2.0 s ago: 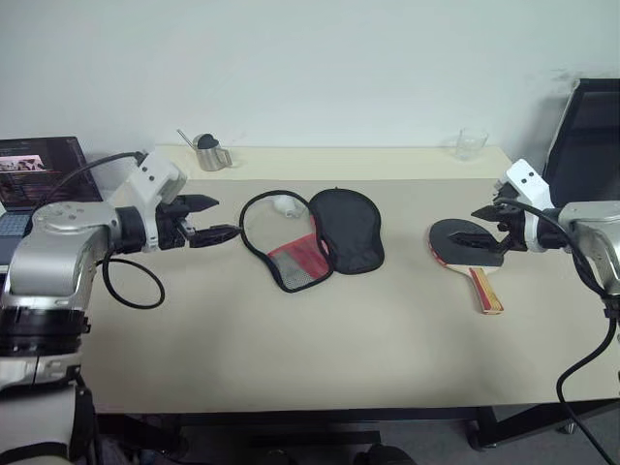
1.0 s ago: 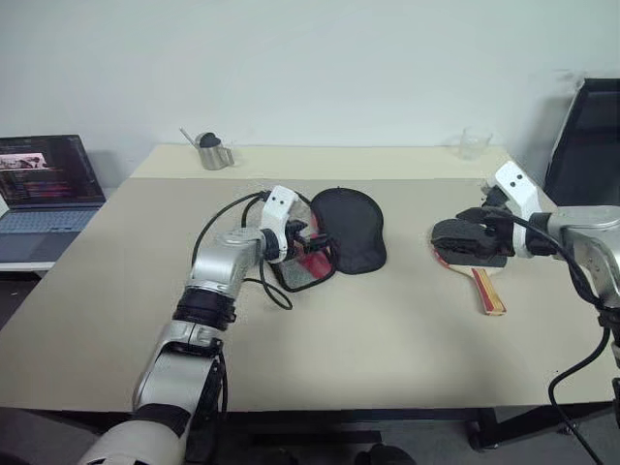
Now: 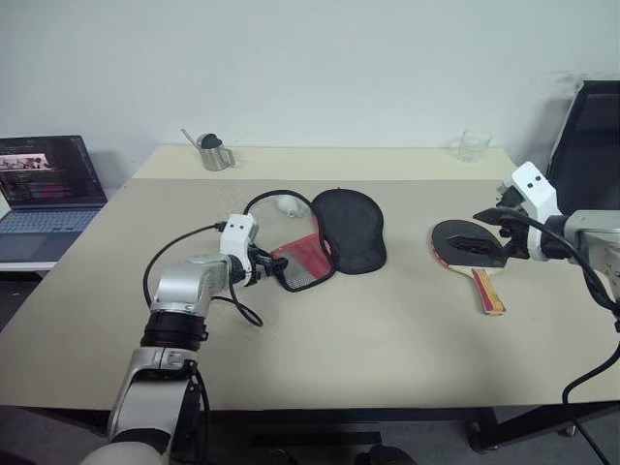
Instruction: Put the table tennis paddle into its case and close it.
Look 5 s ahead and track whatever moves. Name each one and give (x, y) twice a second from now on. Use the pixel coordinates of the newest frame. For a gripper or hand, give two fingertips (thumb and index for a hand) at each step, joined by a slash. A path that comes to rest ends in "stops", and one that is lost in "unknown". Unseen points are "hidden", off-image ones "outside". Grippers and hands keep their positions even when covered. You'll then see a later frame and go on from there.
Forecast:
table tennis paddle: (469, 257) (469, 257) (469, 257) (469, 257) (469, 257) (469, 257) (469, 257) (466, 255) (462, 253) (424, 193) (384, 201)
left gripper: (274, 257)/(288, 263) (286, 259)/(295, 263) (289, 251)/(296, 266) (282, 245)/(292, 260) (278, 237)/(296, 248) (237, 256)/(255, 277) (290, 252)/(300, 285) (303, 252)/(311, 286) (300, 253)/(308, 287) (285, 254)/(294, 287) (277, 260)/(289, 292)
right gripper: (473, 216)/(447, 239) (466, 216)/(440, 240) (468, 216)/(441, 240) (466, 219)/(440, 243) (465, 225)/(438, 249) (483, 245)/(460, 253) (483, 262)/(470, 265) (477, 269)/(464, 272) (475, 272)/(461, 275) (439, 221)/(424, 224) (400, 230)/(385, 233)

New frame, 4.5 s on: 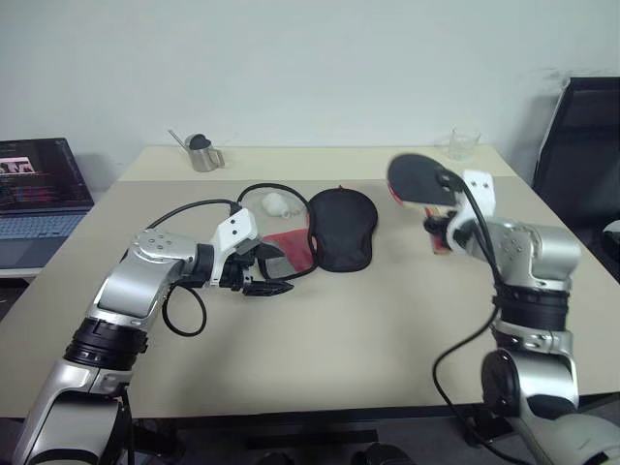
table tennis paddle: (424, 193) (384, 201) (343, 210) (341, 210) (343, 215) (344, 218) (346, 222) stops
left gripper: (285, 254)/(294, 287) (277, 260)/(289, 292) (270, 265)/(284, 297) (268, 266)/(284, 299) (270, 268)/(285, 301) (272, 271)/(286, 304) (272, 270)/(287, 304) (259, 259)/(277, 287) (232, 247)/(256, 263) (262, 243)/(278, 252) (270, 242)/(285, 250)
right gripper: (439, 221)/(424, 224) (400, 230)/(385, 233) (360, 239)/(346, 241) (356, 237)/(341, 240) (355, 240)/(341, 243) (355, 243)/(339, 245) (359, 241)/(333, 242) (375, 233)/(345, 239) (418, 234)/(389, 247) (412, 229)/(383, 242) (408, 209)/(383, 235)

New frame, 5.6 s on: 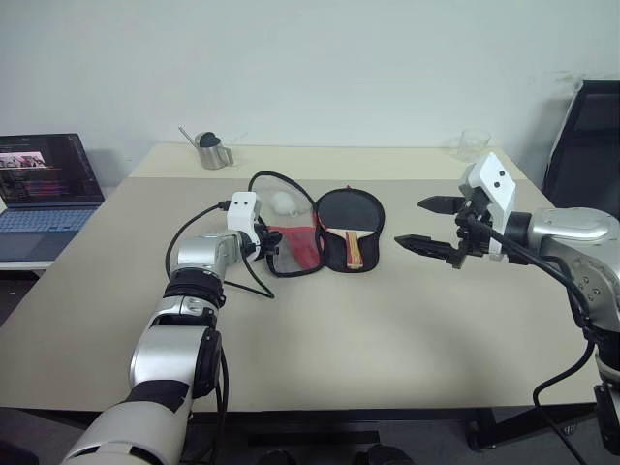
red and black paddle case: (319, 227) (325, 221) (350, 221) (350, 220) (350, 220) (350, 223) stops
left gripper: (281, 235)/(279, 249) (285, 226)/(291, 241) (333, 214)/(337, 232) (344, 214)/(344, 229) (355, 208)/(356, 219) (368, 197)/(378, 202) (380, 197)/(393, 197) (315, 235)/(325, 248) (289, 248)/(297, 263) (281, 249)/(290, 264) (278, 249)/(288, 264)
right gripper: (417, 203)/(394, 238) (428, 199)/(404, 232) (430, 197)/(405, 231) (429, 196)/(403, 229) (431, 195)/(405, 228) (434, 192)/(408, 225) (431, 194)/(405, 224) (415, 215)/(389, 227) (385, 243)/(370, 245) (380, 249)/(369, 252) (371, 246)/(360, 250)

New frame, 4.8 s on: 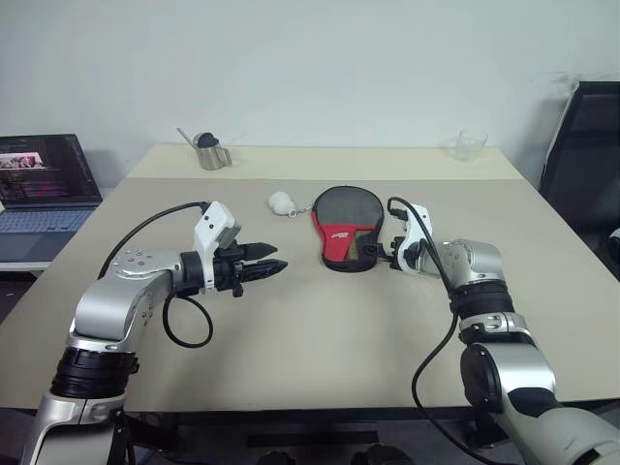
table tennis paddle: (349, 222) (349, 222) (349, 222) (349, 222) (349, 222) (354, 252) (358, 283) (359, 309) (359, 317) stops
red and black paddle case: (349, 228) (349, 228) (349, 228) (349, 228) (349, 228) (353, 258) (356, 289) (357, 316) (359, 325) (358, 330) (357, 330)
white plush zipper charm: (283, 203) (283, 203) (283, 203) (283, 203) (283, 203) (293, 210) (301, 223) (304, 237) (306, 243) stops
left gripper: (278, 249)/(288, 264) (277, 250)/(288, 265) (275, 250)/(287, 264) (284, 249)/(294, 265) (286, 250)/(296, 266) (289, 248)/(298, 265) (297, 247)/(306, 265) (309, 247)/(315, 265) (309, 248)/(315, 265) (307, 247)/(313, 264) (285, 224)/(295, 238)
right gripper: (374, 247)/(363, 250) (366, 244)/(355, 250) (360, 241)/(350, 249) (369, 243)/(362, 249) (367, 239)/(364, 245) (373, 279)/(370, 286) (379, 321)/(376, 329) (387, 354)/(384, 363) (392, 365)/(388, 375) (405, 357)/(391, 379) (408, 290)/(384, 316)

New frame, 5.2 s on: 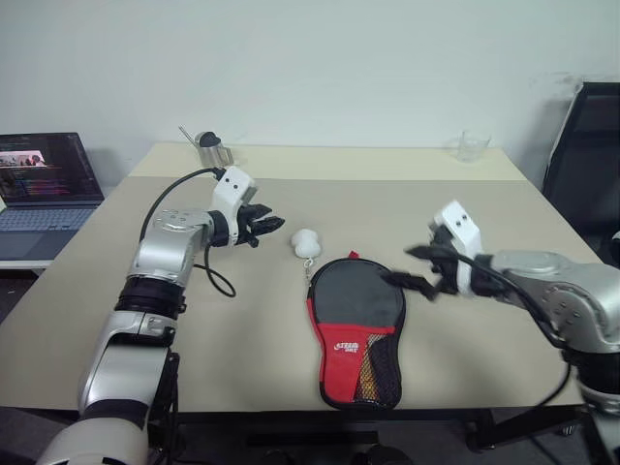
white plush zipper charm: (306, 245) (306, 245) (306, 245) (306, 245) (307, 245) (310, 243) (318, 239) (326, 234) (366, 231) (390, 233) (406, 236)
white handheld controller: hidden hidden hidden hidden hidden hidden hidden hidden (9, 172) (15, 190) (19, 210)
left gripper: (272, 209)/(285, 221) (275, 225)/(289, 231) (292, 236)/(304, 242) (301, 242)/(311, 248) (303, 243)/(311, 249) (309, 242)/(315, 247) (318, 239)/(323, 246) (326, 236)/(331, 244) (364, 232)/(368, 241) (387, 234)/(390, 242) (403, 237)/(406, 245)
right gripper: (405, 251)/(379, 275) (361, 258)/(334, 273) (348, 278)/(323, 294) (344, 282)/(319, 304) (343, 281)/(318, 303) (343, 281)/(318, 303) (345, 282)/(319, 305) (346, 284)/(321, 307) (346, 284)/(321, 307) (349, 285)/(324, 307) (353, 287)/(329, 308)
human hand: outside outside outside outside outside outside outside outside outside (7, 187)/(44, 207) (12, 200)/(66, 223)

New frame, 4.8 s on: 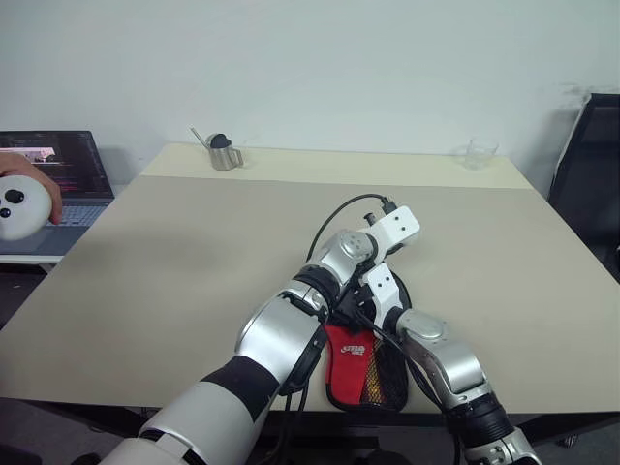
white plush zipper charm: (403, 234) (410, 237) (388, 244) (381, 247) (382, 247) (382, 247) (381, 247) (379, 247) (380, 241) (381, 236) (389, 244)
left gripper: (401, 235)/(404, 244) (407, 238)/(410, 247) (387, 233)/(409, 258) (360, 222)/(383, 239) (350, 236)/(369, 259) (339, 251)/(355, 279) (336, 266)/(358, 289) (337, 273)/(366, 289) stops
right gripper: (352, 286)/(327, 308) (355, 288)/(330, 309) (351, 286)/(326, 308) (371, 260)/(347, 282) (390, 237)/(366, 259) (409, 214)/(385, 236) (408, 217)/(383, 230) (396, 235)/(378, 237) (391, 234)/(377, 237) (387, 234)/(376, 238) (393, 243)/(384, 249)
human hand: (10, 199)/(55, 223) (15, 201)/(82, 224) (2, 184)/(35, 190) outside outside outside outside (2, 308)/(13, 266) outside outside outside

